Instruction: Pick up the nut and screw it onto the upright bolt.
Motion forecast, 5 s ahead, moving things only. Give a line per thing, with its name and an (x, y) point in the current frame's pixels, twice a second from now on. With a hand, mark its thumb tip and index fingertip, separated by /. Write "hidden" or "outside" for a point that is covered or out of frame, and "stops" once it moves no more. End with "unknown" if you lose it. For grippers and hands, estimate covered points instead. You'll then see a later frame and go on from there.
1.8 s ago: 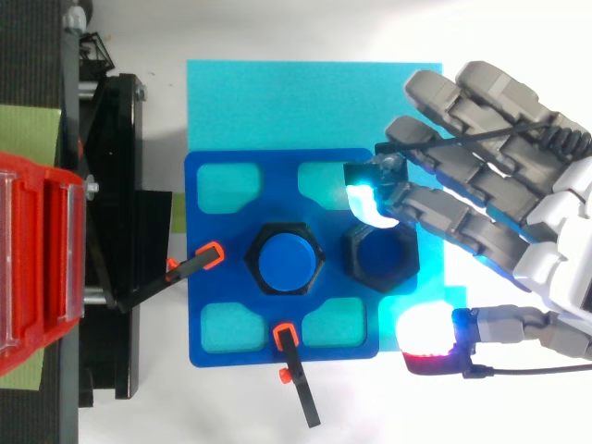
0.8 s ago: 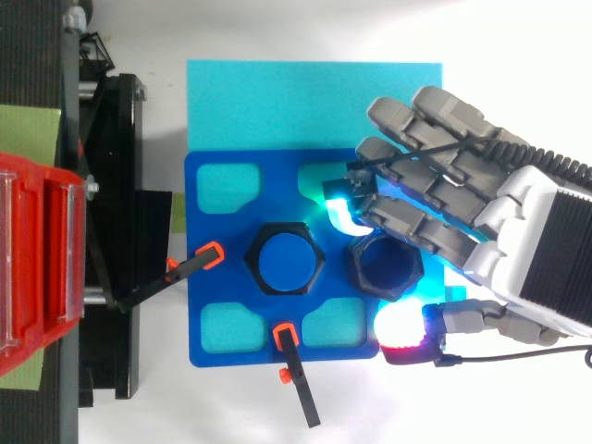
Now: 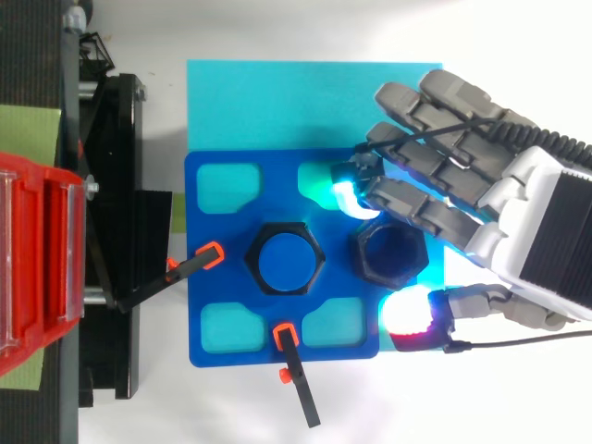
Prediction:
black hex nut: (390, 252) (390, 250) (392, 251) (400, 253) (408, 255) (392, 265) (367, 273) (334, 259) (313, 253) (300, 253) (290, 259)
five-fingered robot hand: (402, 306)/(357, 203) (412, 315)/(359, 201) (425, 298)/(378, 198) (432, 301)/(391, 199) (440, 304)/(404, 200) (436, 325)/(393, 194) (422, 341)/(372, 188) (379, 317)/(333, 186) (355, 306)/(310, 186) (341, 305)/(296, 187) (330, 311)/(286, 194)

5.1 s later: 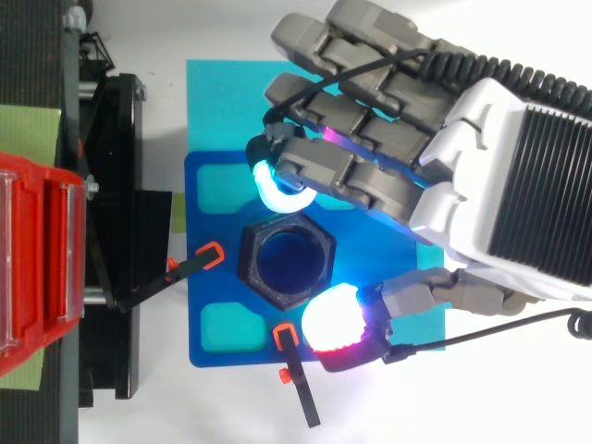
five-fingered robot hand: (327, 313)/(284, 195) (325, 319)/(281, 203) (325, 319)/(282, 203) (324, 317)/(284, 201) (324, 316)/(287, 200) (326, 322)/(286, 207) (327, 324)/(285, 210) (330, 317)/(283, 203) (332, 325)/(274, 206) (330, 353)/(258, 222) (329, 382)/(242, 237)

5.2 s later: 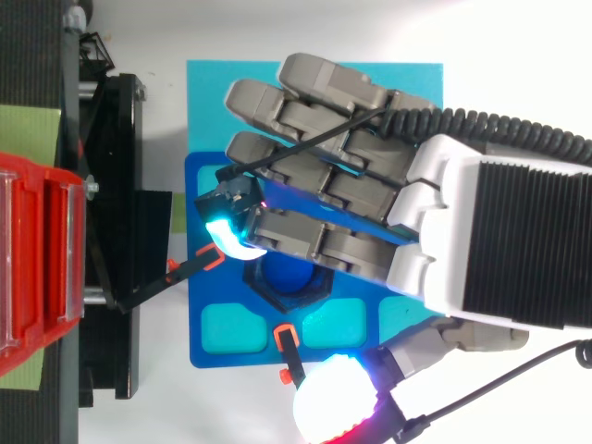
five-fingered robot hand: (328, 393)/(236, 243) (334, 365)/(251, 227) (341, 309)/(297, 199) (342, 294)/(270, 172) (332, 353)/(231, 218) (333, 391)/(225, 257) (340, 371)/(239, 246) (348, 329)/(284, 220) (354, 306)/(294, 202) (341, 336)/(236, 221) (325, 366)/(218, 253)

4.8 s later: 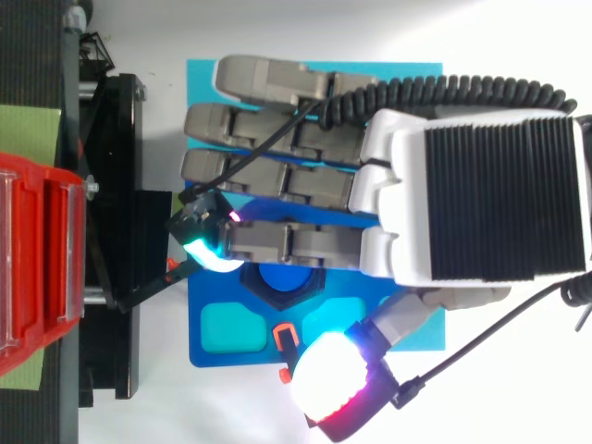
five-fingered robot hand: (323, 372)/(214, 256) (329, 356)/(224, 248) (339, 317)/(260, 220) (347, 273)/(287, 180) (342, 278)/(241, 167) (332, 331)/(228, 222) (320, 396)/(223, 294) (332, 336)/(263, 244) (343, 283)/(297, 199) (339, 289)/(247, 185) (320, 357)/(198, 249)

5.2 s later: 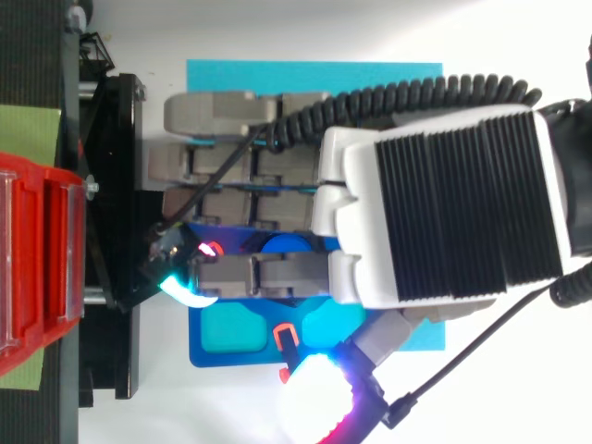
five-fingered robot hand: (311, 396)/(189, 292) (318, 365)/(210, 267) (324, 335)/(231, 242) (334, 300)/(263, 213) (336, 282)/(263, 194) (331, 305)/(217, 202) (327, 334)/(220, 239) (322, 363)/(222, 277) (328, 328)/(256, 243) (335, 294)/(290, 209) (331, 301)/(233, 195)

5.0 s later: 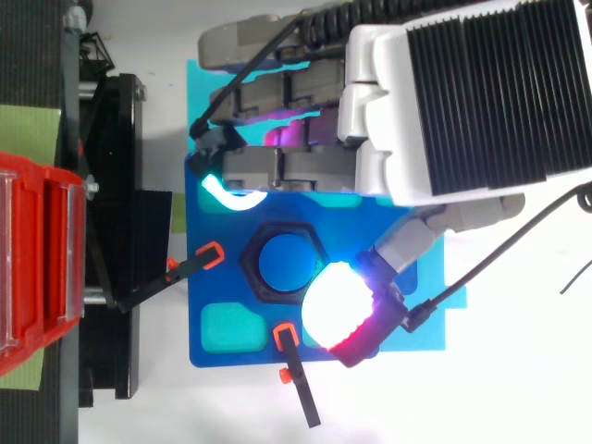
five-fingered robot hand: (331, 301)/(233, 195) (318, 366)/(164, 267) (320, 369)/(183, 280) (324, 369)/(202, 287) (332, 355)/(221, 272) (340, 323)/(242, 238) (350, 292)/(289, 207) (348, 292)/(269, 196) (333, 347)/(204, 243) (331, 374)/(194, 278) (339, 361)/(211, 272)

